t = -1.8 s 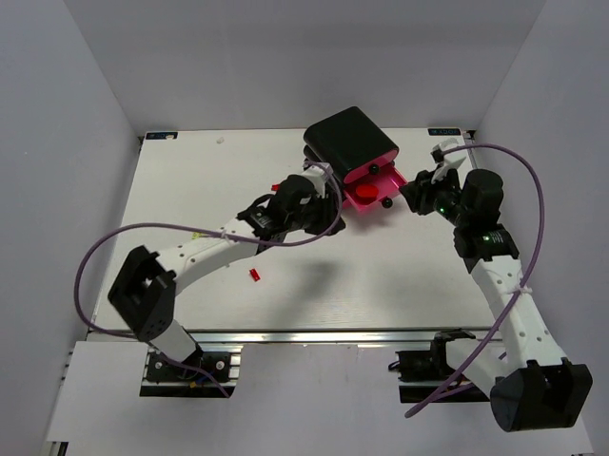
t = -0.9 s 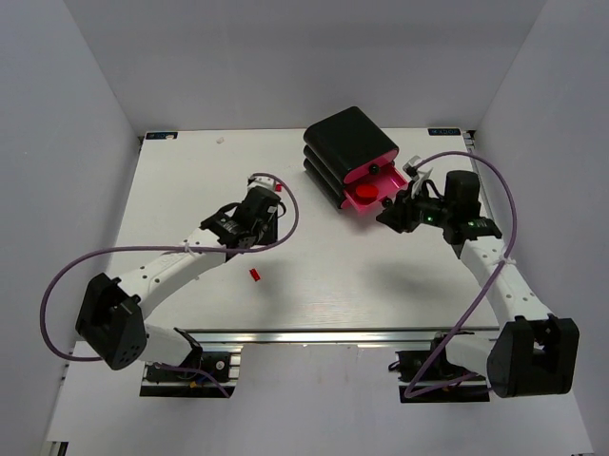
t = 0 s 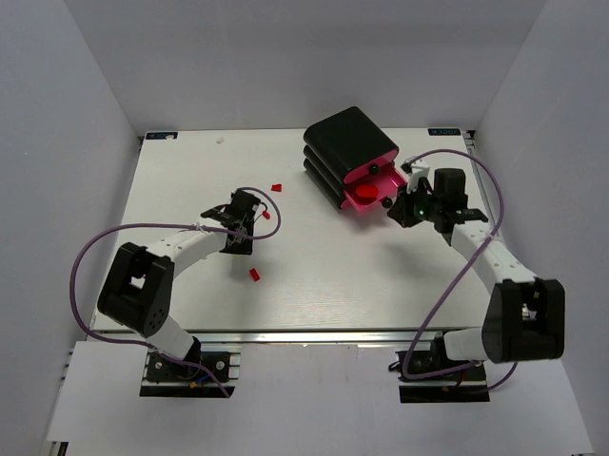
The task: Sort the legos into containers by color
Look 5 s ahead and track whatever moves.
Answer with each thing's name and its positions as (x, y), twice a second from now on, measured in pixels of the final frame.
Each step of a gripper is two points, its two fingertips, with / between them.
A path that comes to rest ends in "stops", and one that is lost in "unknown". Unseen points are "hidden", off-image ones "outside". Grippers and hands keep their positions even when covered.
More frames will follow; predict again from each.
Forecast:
tiny red lego: (266, 215) (266, 215) (266, 215) (266, 215) hidden hidden (328, 187) hidden hidden hidden (381, 186)
robot's left gripper: (231, 250)/(242, 251) (228, 253)/(247, 255) (224, 222)/(236, 221) (212, 243)/(233, 241) (209, 241)/(231, 240) (242, 257)/(256, 256) (244, 285)/(262, 277) (242, 283)/(261, 275) (243, 285)/(262, 276) (247, 281)/(262, 274) (249, 272)/(261, 267)
robot's right gripper: (387, 213)/(387, 213) (350, 232)/(354, 225) (284, 222)/(295, 204) (265, 219)/(277, 209) (265, 215)/(269, 211) (286, 230)/(286, 229) (350, 188)/(352, 187) (387, 187)/(388, 186) (380, 176)/(393, 171) (388, 192)/(388, 192) (379, 207)/(381, 205)

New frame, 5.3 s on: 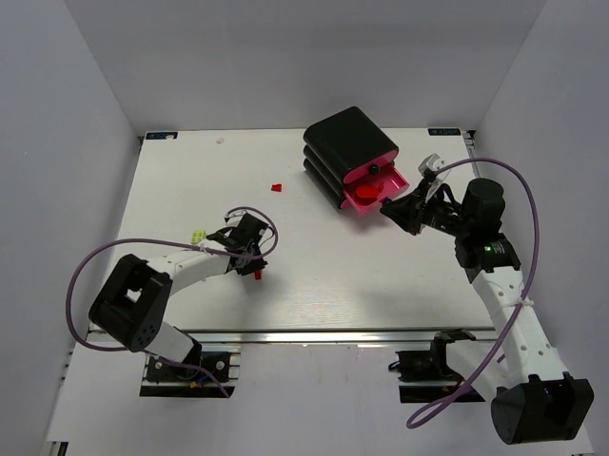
red rectangular lego: (258, 275) (334, 224) hidden hidden hidden (377, 193) stops
robot's left gripper: (255, 268)/(258, 267) (327, 221)/(331, 221) (374, 182)/(377, 183) (371, 176)/(375, 177) (369, 181)/(372, 183) (362, 194)/(365, 195) (358, 189)/(373, 196) (306, 174)/(315, 174) (274, 197)/(291, 180) (271, 197)/(282, 179) (275, 191)/(282, 177)
robot's right gripper: (380, 207)/(382, 206) (402, 195)/(402, 195) (412, 191)/(412, 191) (412, 194)/(412, 194) (413, 194)/(413, 194) (411, 195)/(411, 195) (410, 196)/(410, 196) (394, 212)/(398, 207) (398, 209)/(398, 209) stops

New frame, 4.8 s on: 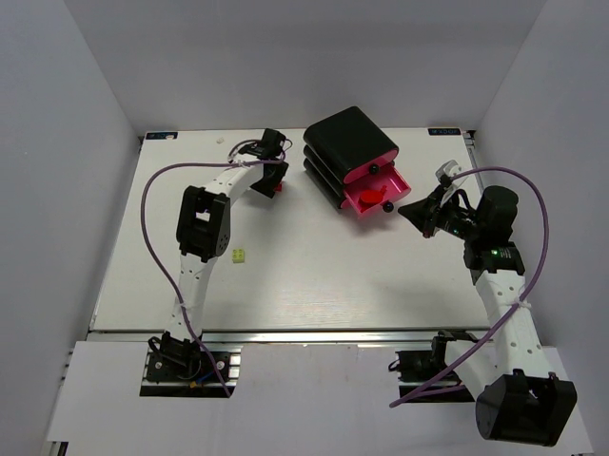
red wedge lego: (276, 187) (282, 193) (287, 198) hidden hidden hidden hidden (358, 193) (357, 192) (356, 189) hidden
pink drawer with black knob: (373, 188) (373, 188) (373, 188) (373, 188) (373, 188) (373, 188) (373, 188) (373, 188) (372, 186) (365, 178) (354, 165)
robot's left gripper: (272, 193)/(281, 176) (280, 188)/(284, 181) (284, 192)/(287, 189) (317, 211)/(320, 210) (363, 197)/(367, 198) (360, 189)/(365, 191) (355, 188)/(365, 191) (309, 198)/(319, 202) (229, 234)/(257, 244) (220, 230)/(252, 240) (218, 230)/(252, 239)
robot's right gripper: (399, 208)/(399, 208) (400, 207)/(400, 207) (400, 207)/(400, 207) (402, 204)/(402, 204) (411, 201)/(411, 201) (413, 201)/(413, 201) (412, 201)/(412, 201) (415, 202)/(415, 202) (404, 195)/(404, 195) (391, 186)/(391, 186) (375, 180)/(375, 180)

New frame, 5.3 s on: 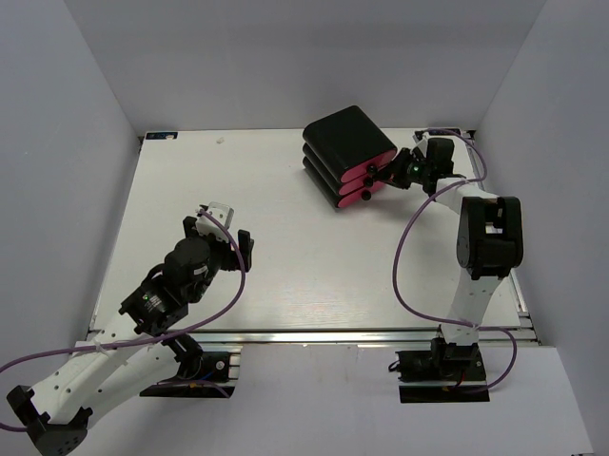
small lime lego: hidden hidden hidden hidden hidden hidden hidden (245, 252) hidden hidden (379, 212)
pink drawer with black knob: (352, 178) (352, 178) (352, 178) (352, 178) (365, 195) (371, 203) stops
robot's left gripper: (218, 230)/(251, 239) (218, 230)/(251, 239) (219, 230)/(252, 240) (219, 233)/(252, 240) (225, 242)/(256, 247) (225, 257)/(253, 258) (229, 258)/(250, 259) (247, 250)/(258, 250) (328, 212)/(336, 218) (367, 198)/(376, 204) (367, 191)/(380, 200)
robot's right gripper: (373, 176)/(373, 176) (370, 187)/(381, 190) (363, 196)/(371, 201) (362, 197)/(366, 200) (377, 213)/(381, 216) (386, 221)/(391, 226) (393, 228)/(402, 233) (408, 214)/(408, 214) (419, 216)/(419, 216) (429, 211)/(430, 211) (429, 213)/(432, 212)

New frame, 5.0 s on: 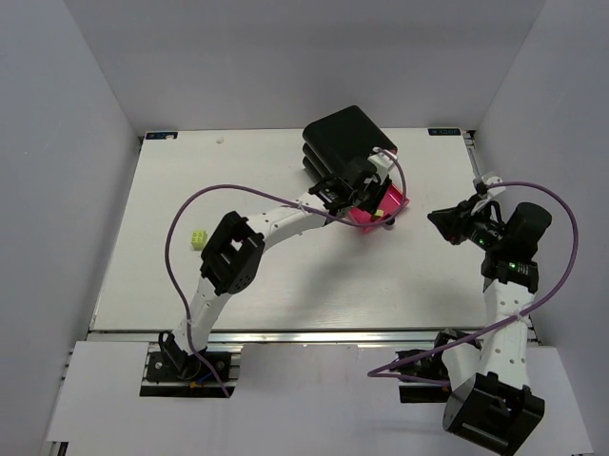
robot's left gripper: (367, 191)/(380, 200) (308, 200)/(313, 201) (185, 237)/(216, 231) (133, 253)/(159, 238) (154, 246)/(184, 235) stops
robot's right gripper: (429, 213)/(432, 212) (390, 249)/(395, 233) (283, 236)/(289, 222) (215, 255)/(226, 234) (204, 245)/(223, 229) (188, 234)/(212, 226) (192, 238)/(216, 231) (184, 237)/(209, 230) (190, 237)/(211, 230) (205, 235)/(217, 231) (245, 237)/(254, 232)

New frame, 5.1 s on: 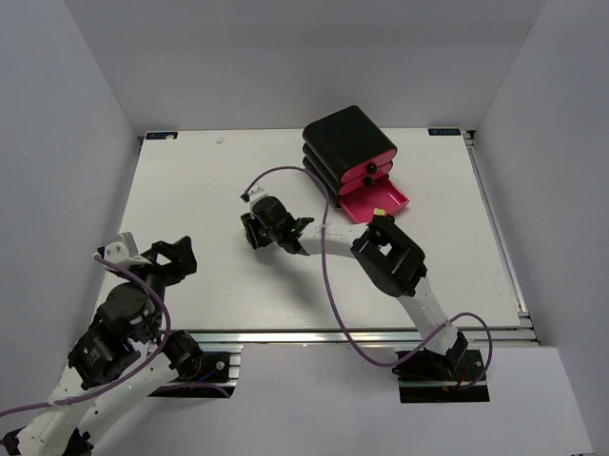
large lime lego: hidden (274, 246) (315, 249) (332, 254) (331, 254) (332, 254) (333, 253) (334, 252) (332, 254) stops
robot's left gripper: (156, 246)/(186, 236) (187, 238)/(217, 235) (277, 244)/(297, 259) (306, 248)/(318, 269) (313, 243)/(325, 264) (319, 245)/(331, 264) (328, 252)/(334, 262) (329, 254)/(333, 261) (328, 255)/(332, 263) stops
robot's right gripper: (248, 238)/(257, 233) (268, 247)/(272, 240) (319, 257)/(314, 250) (335, 260)/(329, 251) stops

